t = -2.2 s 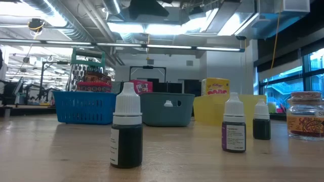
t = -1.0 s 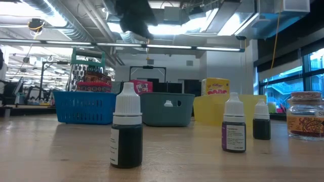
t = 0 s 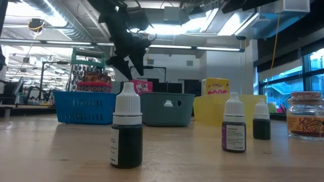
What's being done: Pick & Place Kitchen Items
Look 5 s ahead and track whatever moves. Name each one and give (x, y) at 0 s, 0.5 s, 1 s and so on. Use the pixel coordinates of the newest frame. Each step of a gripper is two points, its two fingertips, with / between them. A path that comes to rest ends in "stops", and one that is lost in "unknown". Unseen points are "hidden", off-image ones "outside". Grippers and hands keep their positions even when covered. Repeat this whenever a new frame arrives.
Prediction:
red Froot Loops cereal box: (141, 99) (141, 99) (141, 99) (141, 99) (144, 92) (159, 57) (174, 22) (186, 17) (188, 16) stops
robot's left gripper: (132, 80)/(142, 75) (133, 79)/(143, 76) (133, 89)/(142, 86) (134, 91)/(142, 89) (135, 88)/(141, 86) (155, 38)/(158, 33) (165, 13)/(167, 6) (175, 4)/outside stops
robot's right gripper: (242, 9)/(223, 12) (236, 18)/(220, 20) (237, 18)/(220, 20) (242, 16)/(222, 20) (243, 20)/(221, 24) (217, 17)/(210, 16) outside outside outside outside outside

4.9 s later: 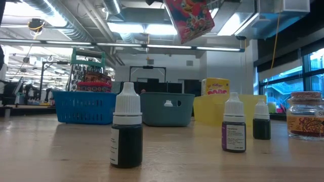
red Froot Loops cereal box: (188, 16) (189, 16) (197, 18) (207, 22) (231, 16) (270, 1) (295, 13) (284, 13) (254, 25) (238, 54) (232, 76)
robot's left gripper: (177, 4)/outside (177, 4)/outside (178, 4)/outside (177, 6)/outside (175, 8)/outside (174, 13)/(174, 6) (173, 20)/(176, 13) (172, 22)/(175, 16) (170, 23)/(172, 16) (170, 19)/(171, 10) (170, 18)/(171, 10)
robot's right gripper: outside outside outside (200, 2)/(200, 6) outside outside outside outside/(277, 2) (249, 9)/(246, 15) (234, 35)/(232, 39) (229, 60)/(227, 63)

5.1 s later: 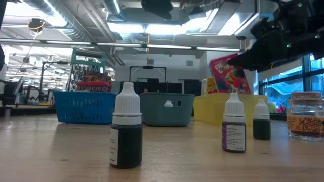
red Froot Loops cereal box: (231, 79) (223, 81) (221, 84) (220, 87) (219, 91) (219, 95) (219, 95) (219, 94) (221, 97) (224, 99) (230, 100)
robot's left gripper: (170, 18)/(171, 10) (173, 16)/(174, 8) (173, 16)/(174, 8) (173, 16)/(174, 8) (173, 16)/(174, 8) (173, 16)/(174, 8) (172, 16)/(174, 8) (172, 17)/(173, 8) (172, 17)/(173, 8) (171, 18)/(172, 9) (155, 26)/(156, 17)
robot's right gripper: (227, 64)/(225, 66) (219, 65)/(217, 67) (214, 69)/(215, 71) (215, 71)/(215, 73) (214, 77)/(215, 79) (214, 76)/(215, 78) (214, 77)/(215, 78) (213, 76)/(215, 77) (213, 74)/(214, 77) (212, 71)/(214, 75) (213, 42)/(214, 48)

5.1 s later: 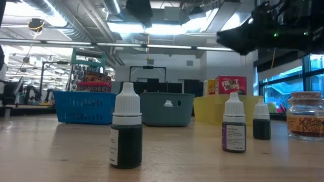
robot's left gripper: (150, 27)/(151, 18) (120, 20)/(117, 4) (96, 0)/outside (122, 5)/outside (112, 8)/outside (126, 15)/(121, 6) outside outside outside outside outside
robot's right gripper: (216, 35)/(216, 41) outside/(225, 9) outside/(233, 1) outside outside/(233, 14) (266, 37)/(238, 56) (262, 48)/(233, 63) (282, 92)/(249, 101) (278, 87)/(245, 98) (272, 89)/(242, 97) (268, 86)/(240, 94)

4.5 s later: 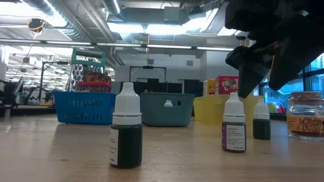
robot's right gripper: (272, 89)/(242, 97) (268, 86)/(240, 94) (268, 86)/(241, 94) (264, 95)/(239, 102) (259, 110)/(236, 113) (265, 114)/(243, 118) (269, 135)/(247, 134) (266, 134)/(245, 134) (266, 133)/(244, 132) (264, 122)/(242, 122) (266, 123)/(248, 123)

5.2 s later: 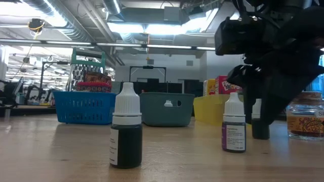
dark dropper bottle with white cap: (260, 120) (259, 120) (234, 94) (195, 53) (177, 69) (176, 86) (176, 98) (177, 102) (176, 104) (176, 107) (177, 109)
robot's right gripper: (264, 123)/(249, 123) (261, 122)/(249, 122) (261, 120)/(254, 121) (195, 55)/(193, 57) (172, 66)/(171, 67) (173, 90)/(173, 90) (175, 101)/(174, 101) (175, 105)/(175, 106) (173, 106)/(173, 106) (174, 108)/(174, 108) (175, 108)/(174, 108)

